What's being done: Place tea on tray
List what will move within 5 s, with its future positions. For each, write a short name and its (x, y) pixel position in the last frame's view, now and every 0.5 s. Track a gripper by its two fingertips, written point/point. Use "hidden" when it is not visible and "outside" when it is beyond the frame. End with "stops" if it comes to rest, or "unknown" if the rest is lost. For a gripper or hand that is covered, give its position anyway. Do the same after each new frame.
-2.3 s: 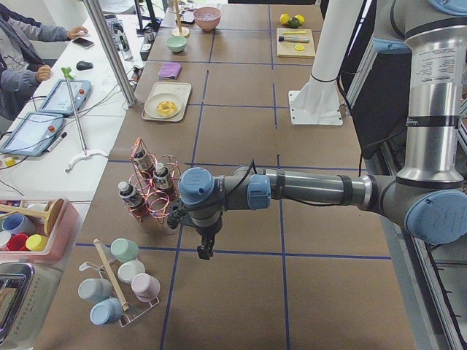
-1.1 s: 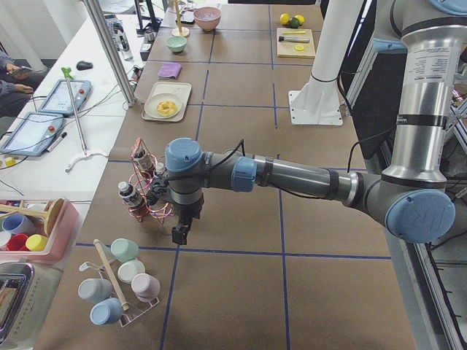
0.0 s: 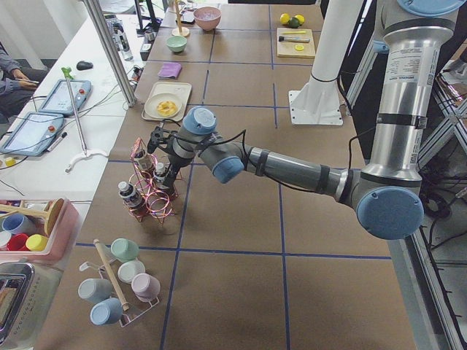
robot's left gripper: (165, 184)/(174, 164) (162, 173)/(169, 154) (159, 175)/(166, 158) (154, 175)/(161, 158) (154, 176)/(160, 162) (155, 177)/(161, 164) (156, 175)/(161, 163) (156, 174)/(161, 162) (156, 171)/(159, 165) (155, 165)/(158, 159) (151, 164)/(154, 158)

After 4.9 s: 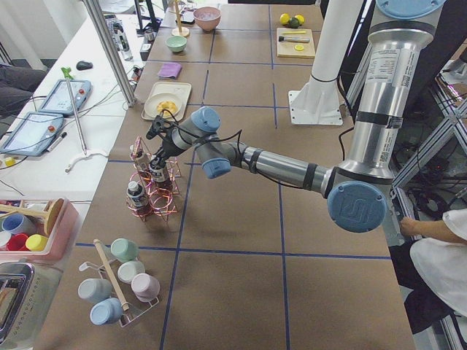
tea bottle with white cap: (161, 176) (159, 174) (161, 167) (163, 160) (170, 150) (190, 132) (200, 117) (208, 103) (216, 90) (218, 93) (218, 94)
robot's left gripper: (152, 164)/(155, 158) (149, 163)/(152, 156) (151, 156)/(154, 149) (148, 150)/(151, 142) (158, 133)/(161, 126) (181, 114)/(184, 108) (205, 94)/(206, 89) (214, 81)/(215, 77) (213, 78)/(213, 74) (215, 80)/(215, 76) (217, 82)/(217, 74)

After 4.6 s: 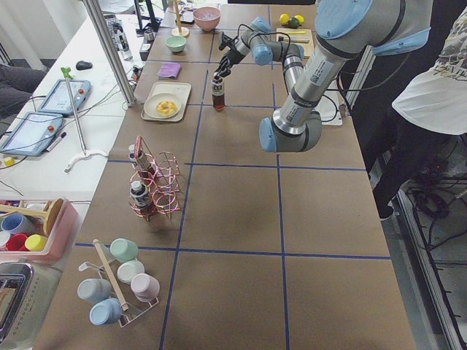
robot's left gripper: (215, 80)/(216, 76) (217, 82)/(217, 73) (218, 79)/(220, 68) (217, 95)/(221, 84) (217, 130)/(221, 118) (215, 168)/(223, 153) (210, 214)/(217, 192) (216, 229)/(221, 205) (220, 242)/(226, 217) stops
robot's right gripper: (234, 3)/outside (234, 3)/outside (234, 3)/outside (234, 3)/outside (233, 4)/outside (229, 6)/(227, 2) (226, 9)/(223, 5) (222, 19)/(221, 15) (222, 35)/(223, 30) (222, 53)/(224, 47) (219, 63)/(222, 56)

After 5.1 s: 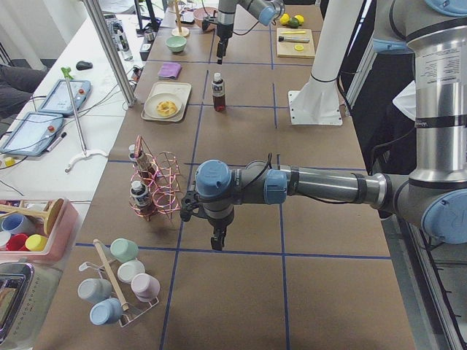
tea bottle with white cap: (219, 94) (219, 94) (219, 94) (219, 94) (219, 94) (219, 94) (205, 87) (188, 78) (176, 72) stops
robot's right gripper: (217, 66)/(221, 58) (212, 76)/(215, 67) (213, 80)/(213, 70) (214, 83)/(215, 74) (215, 83)/(215, 75) (215, 81)/(216, 77) (207, 74)/(208, 70) (185, 59)/(186, 55) (168, 57)/(169, 53) (168, 59)/(169, 55) (169, 61)/(170, 58)

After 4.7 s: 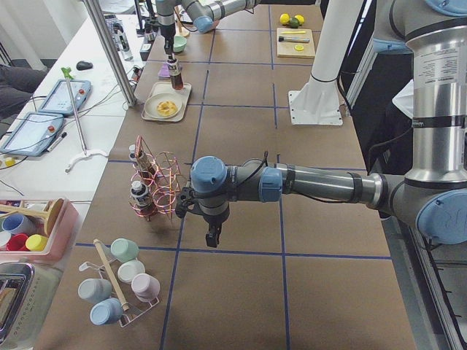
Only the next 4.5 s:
robot's left gripper: (216, 242)/(222, 217) (216, 242)/(223, 217) (216, 243)/(223, 217) (216, 243)/(223, 218) (218, 245)/(224, 219) (220, 248)/(226, 222) (224, 252)/(229, 226) (228, 255)/(232, 229) (232, 259)/(236, 233) (234, 261)/(238, 234)
robot's right gripper: (169, 59)/(170, 56) (169, 62)/(170, 59) (169, 63)/(171, 56) (168, 51)/(171, 42) (183, 32)/(183, 24) (205, 19)/(202, 12) (225, 8)/(222, 2) (242, 2)/outside stops

